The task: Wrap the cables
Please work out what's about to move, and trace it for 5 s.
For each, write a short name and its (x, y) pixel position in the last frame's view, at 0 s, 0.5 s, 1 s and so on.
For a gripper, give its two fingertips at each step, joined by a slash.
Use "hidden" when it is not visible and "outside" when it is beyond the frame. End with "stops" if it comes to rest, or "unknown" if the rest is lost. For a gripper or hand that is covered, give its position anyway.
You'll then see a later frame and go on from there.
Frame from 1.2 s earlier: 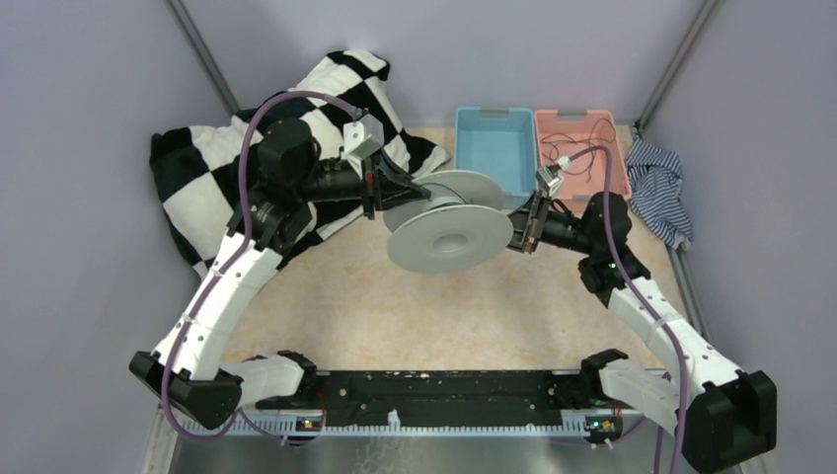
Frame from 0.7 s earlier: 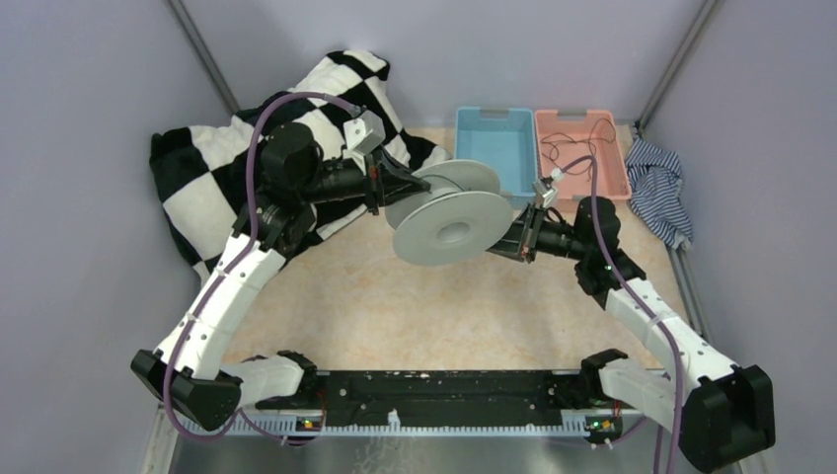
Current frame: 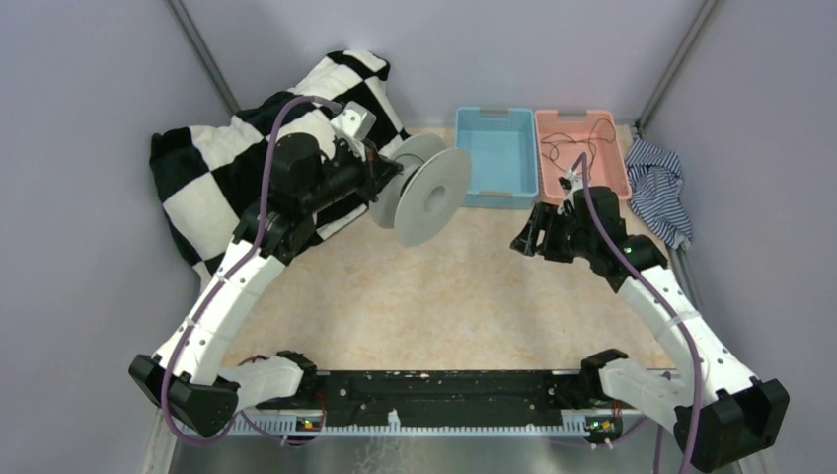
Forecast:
grey cable spool: (420, 189) (376, 181) (369, 191) (419, 215) (443, 246) (453, 273) (455, 271) (454, 269) (455, 264) (454, 262) (467, 267)
robot's left gripper: (400, 164)/(400, 164) (351, 167)/(351, 167) (345, 178)/(345, 178) (399, 178)/(399, 178) (435, 219)/(435, 219) (440, 244)/(440, 244) (438, 248)/(438, 248) (434, 245)/(434, 245) (433, 242)/(433, 242) (429, 243)/(434, 240) (413, 240)/(430, 235)
robot's right gripper: (512, 244)/(535, 248) (532, 235)/(557, 240) (528, 229)/(553, 234) (509, 232)/(529, 234) (525, 226)/(549, 228) (547, 218)/(576, 223) (523, 237)/(550, 242) (503, 251)/(519, 261) (509, 246)/(527, 257) stops

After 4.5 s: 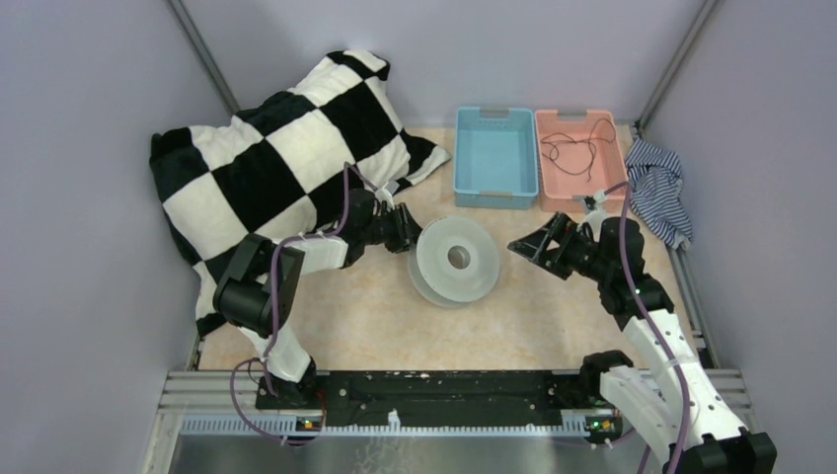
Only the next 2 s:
grey cable spool: (454, 262) (467, 267) (481, 272) stops
robot's left gripper: (428, 243)/(434, 240) (412, 241)/(429, 237) (395, 226)/(417, 224) (346, 222)/(381, 219) (327, 235)/(364, 228)
robot's right gripper: (511, 244)/(529, 255) (511, 244)/(529, 255) (536, 227)/(568, 241) (586, 216)/(629, 233) (579, 223)/(623, 238)

